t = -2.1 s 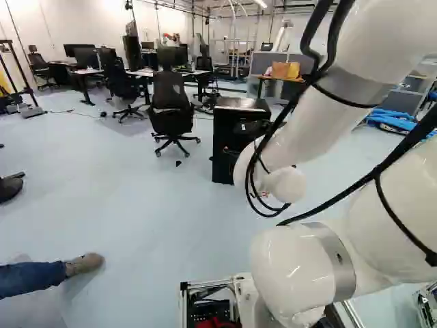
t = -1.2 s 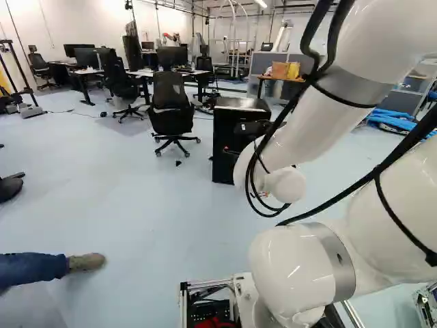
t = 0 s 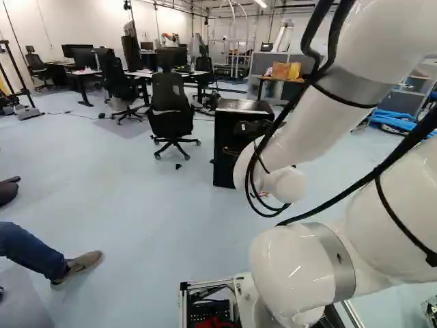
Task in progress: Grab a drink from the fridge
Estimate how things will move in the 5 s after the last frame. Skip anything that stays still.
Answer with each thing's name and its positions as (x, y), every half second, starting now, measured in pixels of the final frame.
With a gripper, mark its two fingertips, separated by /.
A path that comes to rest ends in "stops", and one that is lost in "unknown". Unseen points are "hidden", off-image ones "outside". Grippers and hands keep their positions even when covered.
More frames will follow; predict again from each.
black mini fridge door: (242, 152) (245, 154) (247, 156) (251, 158) (254, 161) (253, 164) (246, 166) (239, 167) (234, 169) (233, 172) (236, 173)

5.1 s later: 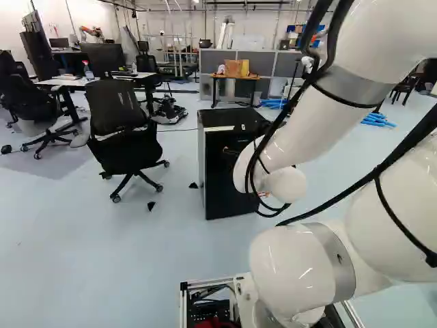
black mini fridge door: (237, 174) (242, 175) (247, 177) (248, 178) stops
robot's right gripper: (226, 149)/(256, 148) (226, 149)/(256, 148) (226, 149)/(256, 148) (226, 149)/(256, 148) (226, 149)/(256, 148) (224, 149)/(254, 148) (223, 148)/(253, 149) (221, 145)/(251, 148) (219, 143)/(248, 149) (216, 146)/(245, 152) (213, 146)/(241, 152)

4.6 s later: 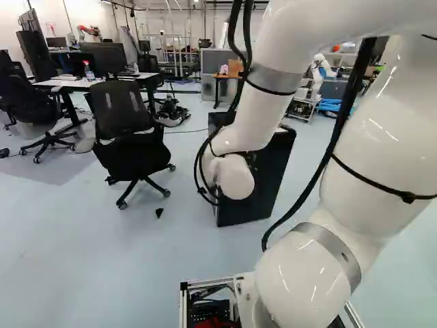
robot's right gripper: (216, 146)/(244, 152) (212, 146)/(240, 152) (210, 146)/(238, 151) (210, 146)/(237, 151) (211, 148)/(237, 153) (214, 147)/(238, 154) (214, 144)/(237, 152) (216, 142)/(238, 151) (218, 142)/(241, 151) (221, 142)/(243, 151) (224, 142)/(246, 151)

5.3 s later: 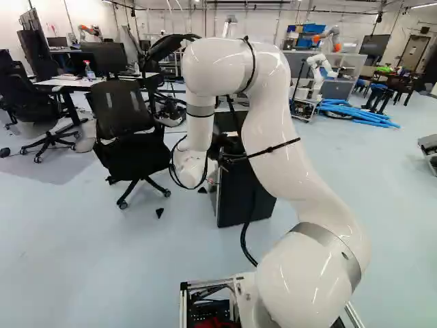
black mini fridge door: (252, 180) (254, 184) (255, 186) (257, 188) (258, 189) (260, 192) (263, 195) (267, 198) (271, 201) (277, 203) (284, 205)
robot's right gripper: (226, 142)/(248, 152) (228, 146)/(251, 156) (231, 151)/(255, 160) (235, 153)/(259, 163) (238, 155)/(263, 165) (243, 156)/(268, 168) (250, 159)/(275, 171) (258, 162)/(284, 176) (270, 167)/(296, 183) (282, 171)/(307, 191) (295, 173)/(315, 197)

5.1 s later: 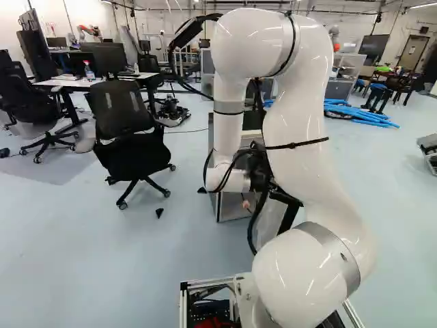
black mini fridge door: (285, 206) (294, 206) (303, 205) (310, 202) (316, 199) (319, 196) stops
robot's right gripper: (297, 174)/(316, 199) (306, 177)/(319, 203) (316, 174)/(325, 201) (326, 171)/(331, 198) (333, 168)/(337, 194) (339, 164)/(342, 189) (337, 161)/(343, 186) (328, 158)/(343, 181) (312, 154)/(335, 174) (296, 152)/(323, 168) (284, 151)/(313, 164)

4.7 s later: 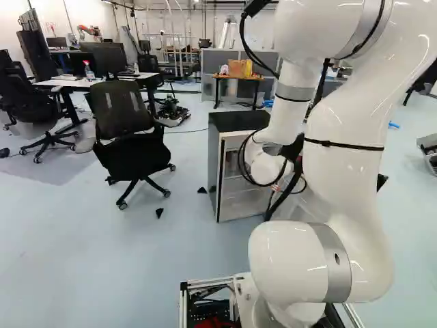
robot's right gripper: (292, 152)/(320, 167) (278, 151)/(307, 162) (262, 150)/(289, 157) (248, 159)/(274, 162) (245, 166)/(270, 169) (243, 170)/(268, 172) (242, 172)/(266, 174) (242, 171)/(265, 174) (244, 171)/(265, 173) stops

